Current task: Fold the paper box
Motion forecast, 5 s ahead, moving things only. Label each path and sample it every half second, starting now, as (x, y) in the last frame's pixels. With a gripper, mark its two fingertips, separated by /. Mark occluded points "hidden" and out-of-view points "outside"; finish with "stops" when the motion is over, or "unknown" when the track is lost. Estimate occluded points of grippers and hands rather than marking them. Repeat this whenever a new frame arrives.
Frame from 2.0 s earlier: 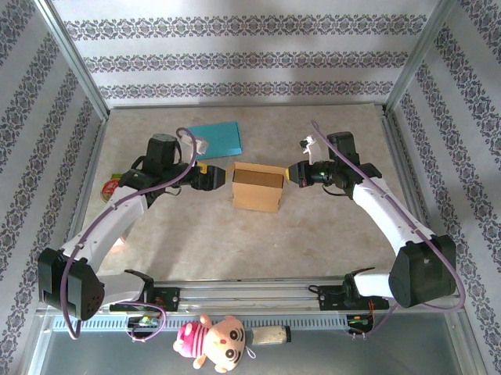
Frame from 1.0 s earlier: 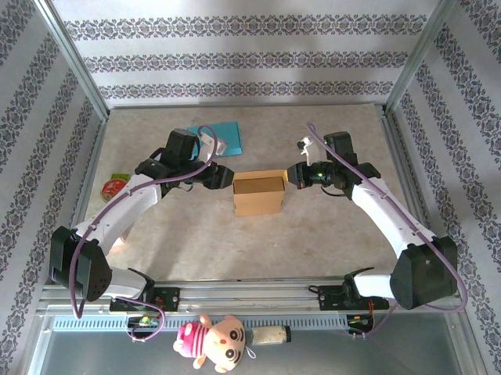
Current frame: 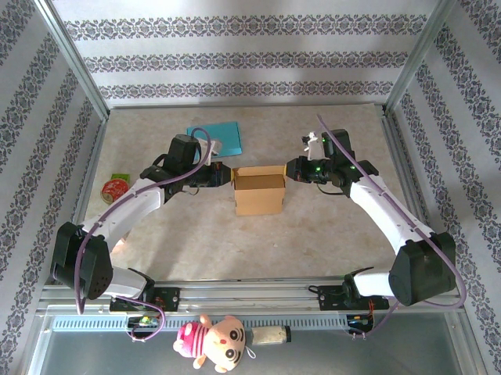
robot's left gripper: (233, 176)/(233, 176) (233, 177)/(233, 177) (233, 178)/(233, 178) (234, 178)/(234, 178) (235, 175)/(235, 175) (234, 176)/(234, 176) (234, 181)/(234, 181) (226, 190)/(236, 189) (225, 179)/(233, 178) (237, 177)/(240, 177) (237, 178)/(239, 178)
robot's right gripper: (284, 171)/(285, 171) (284, 171)/(284, 172) (286, 174)/(286, 174) (284, 177)/(285, 177) (284, 177)/(285, 177) (284, 178)/(285, 178) (284, 180)/(285, 180) (281, 187)/(291, 188) (284, 175)/(292, 176) (282, 180)/(284, 180) (281, 181)/(284, 182)

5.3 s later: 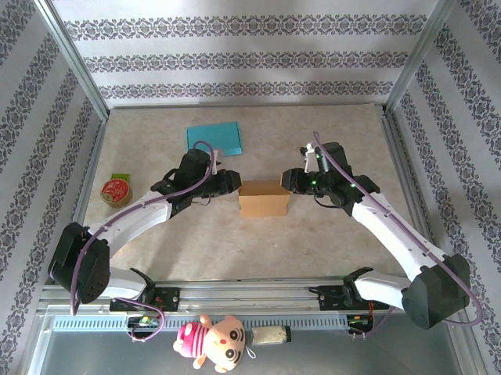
robot's left gripper: (237, 183)/(242, 181) (234, 181)/(241, 178) (239, 189)/(245, 185) (238, 187)/(244, 184) (239, 188)/(243, 185) (240, 190)/(243, 189) (239, 195)/(243, 193) (232, 191)/(244, 188) (238, 197)/(243, 195) (232, 190)/(243, 188) (239, 191)/(242, 190)
robot's right gripper: (282, 180)/(288, 180) (285, 184)/(292, 185) (286, 185)/(290, 185) (287, 184)/(290, 185) (287, 184)/(290, 185) (288, 185)/(289, 185) (287, 188)/(291, 188) (288, 185)/(298, 186) (287, 190)/(293, 190) (287, 183)/(297, 183) (288, 190)/(294, 190)

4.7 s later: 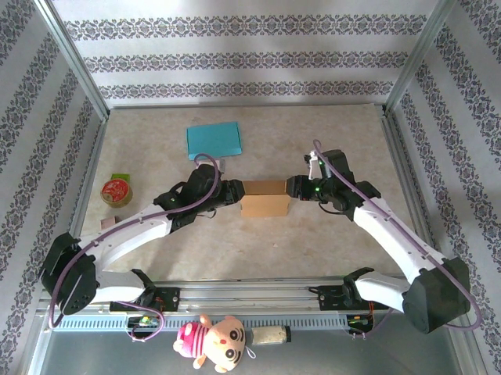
brown cardboard box: (265, 198) (265, 198) (265, 195) (265, 195) (265, 197) (265, 202) (264, 222) (266, 228) (272, 204) (279, 163) (279, 142)
robot's left gripper: (234, 190)/(242, 188) (239, 192)/(241, 191) (235, 209)/(246, 207) (231, 209)/(245, 208) (228, 186)/(244, 183) (242, 193)/(244, 192) (229, 229)/(242, 226) (232, 231)/(250, 229) (251, 207)/(261, 205) (258, 150)/(267, 147) (256, 140)/(269, 136)
robot's right gripper: (287, 186)/(296, 187) (289, 190)/(294, 190) (292, 208)/(299, 208) (292, 210)/(306, 212) (289, 184)/(301, 187) (287, 191)/(292, 192) (296, 233)/(306, 235) (284, 228)/(296, 232) (284, 210)/(292, 214) (288, 148)/(296, 152) (284, 131)/(296, 137)

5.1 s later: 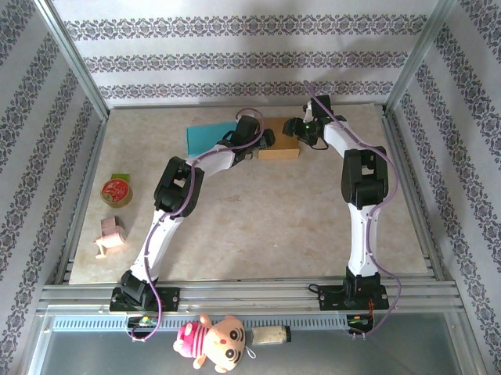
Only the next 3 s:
robot's left gripper: (256, 140)/(270, 137) (251, 135)/(268, 132) (206, 143)/(232, 145) (167, 184)/(196, 185) (151, 183)/(181, 181) (137, 189)/(166, 186) (148, 176)/(173, 175)
robot's right gripper: (285, 132)/(298, 138) (299, 107)/(318, 114) (317, 137)/(343, 142) (320, 171)/(347, 173) (325, 175)/(351, 175) (323, 169)/(349, 169) (323, 169)/(350, 169)

